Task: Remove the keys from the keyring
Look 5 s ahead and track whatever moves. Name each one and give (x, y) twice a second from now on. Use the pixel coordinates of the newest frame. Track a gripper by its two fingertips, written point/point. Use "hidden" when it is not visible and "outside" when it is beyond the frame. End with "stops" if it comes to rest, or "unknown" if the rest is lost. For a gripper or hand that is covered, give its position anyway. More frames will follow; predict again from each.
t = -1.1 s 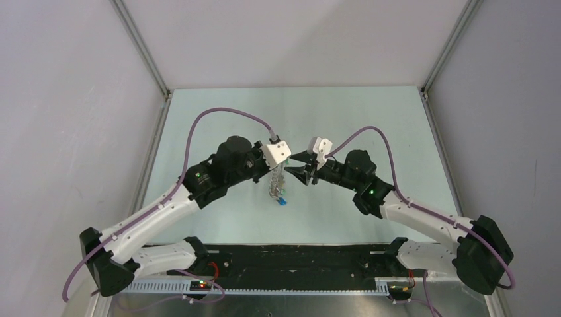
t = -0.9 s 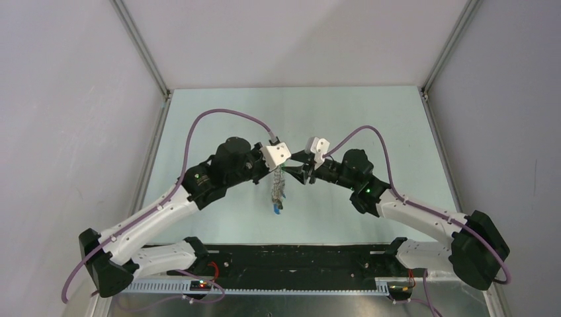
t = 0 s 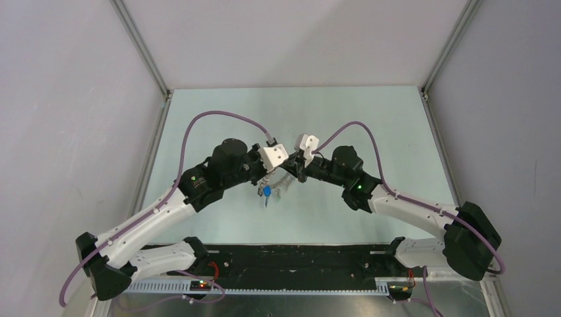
large metal keyring with tagged keys: (274, 183) (273, 180) (273, 179) (276, 179) (280, 181) (280, 184) (276, 181) (281, 176) (291, 173) (290, 178) (288, 183)
robot's right gripper: (276, 161)/(276, 161) (284, 158)/(284, 158) (288, 157)/(292, 150) (280, 165)/(284, 153) (276, 168)/(279, 156) (275, 164)/(275, 164) (278, 154)/(278, 154) (285, 154)/(285, 154) (283, 156)/(286, 155) (285, 163)/(290, 154) (277, 170)/(281, 157)

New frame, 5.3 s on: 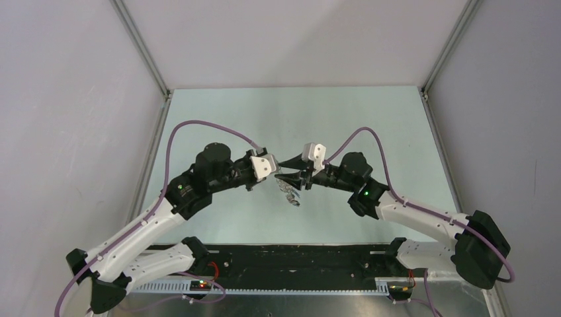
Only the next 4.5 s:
large metal keyring with tagged keys: (287, 187) (278, 192) (285, 171) (281, 183) (327, 172) (344, 165) (327, 162) (288, 153) (238, 144) (202, 146)
robot's left gripper: (276, 167)/(276, 167) (274, 166)/(274, 166) (275, 163)/(275, 163) (275, 161)/(275, 161) (260, 142)/(260, 142) (288, 128)/(288, 128) (289, 120)/(310, 122) (205, 132)/(231, 126) (178, 144)/(206, 135) (167, 136)/(194, 124)
robot's right gripper: (275, 174)/(277, 164) (277, 167)/(277, 167) (286, 156)/(286, 156) (286, 154)/(286, 154) (330, 143)/(330, 143) (350, 146)/(350, 146) (359, 149)/(359, 149) (299, 149)/(299, 149) (270, 92)/(293, 71) (340, 113)/(370, 101)

